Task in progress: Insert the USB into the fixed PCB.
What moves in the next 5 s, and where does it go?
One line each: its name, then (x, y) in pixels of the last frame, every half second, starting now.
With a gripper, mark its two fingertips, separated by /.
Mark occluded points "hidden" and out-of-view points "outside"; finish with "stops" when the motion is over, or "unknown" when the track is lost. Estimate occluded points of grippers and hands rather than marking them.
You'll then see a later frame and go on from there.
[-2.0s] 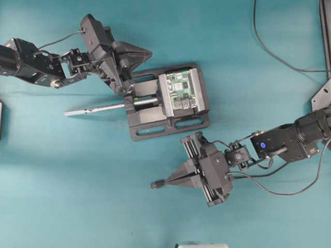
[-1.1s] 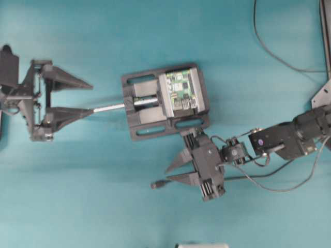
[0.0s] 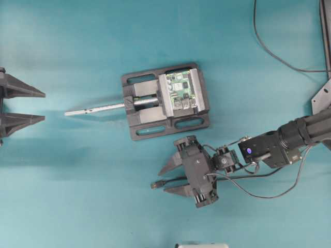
black USB plug: (158, 184) (158, 184) (158, 185) (159, 185) (169, 172) (183, 150) (191, 140) (195, 137) (195, 131) (194, 118) (196, 115)
robot's right gripper: (167, 194)/(159, 174) (167, 191)/(162, 177) (168, 191)/(165, 183) (167, 189)/(165, 181) (170, 188)/(171, 179) (185, 151)/(191, 144) (193, 145)/(201, 141) (196, 144)/(204, 141) (196, 136)/(205, 134) (195, 124)/(204, 122) (196, 121)/(205, 119)

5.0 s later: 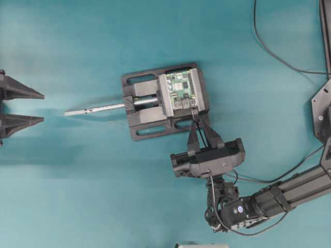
robot's right gripper: (196, 121)/(205, 119) (196, 119)/(205, 117) (196, 117)/(206, 116) (196, 115)/(205, 114) (196, 114)/(205, 113) (196, 114)/(205, 112) (195, 111)/(205, 110) (193, 112)/(203, 110) (191, 111)/(201, 109) (189, 110)/(198, 109) (188, 108)/(198, 106)

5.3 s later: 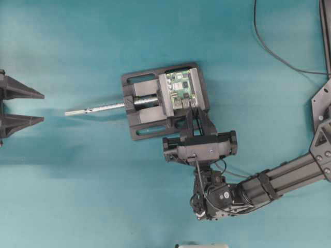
robot's right gripper: (189, 106)/(198, 105) (192, 108)/(201, 107) (193, 110)/(202, 108) (191, 111)/(200, 109) (191, 113)/(200, 112) (191, 116)/(201, 114) (191, 116)/(201, 115) (185, 130)/(208, 125) (198, 128)/(221, 121) (221, 118)/(240, 104) (231, 94)/(243, 76)

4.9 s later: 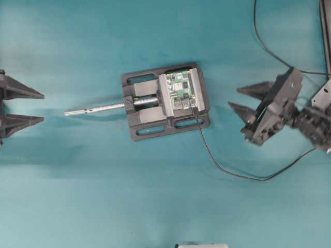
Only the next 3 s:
robot's right gripper: (229, 100)/(242, 82) (247, 89)/(256, 69) (267, 96)/(272, 75) (272, 103)/(274, 82) (271, 109)/(273, 86) (271, 117)/(270, 95) (271, 117)/(270, 95)

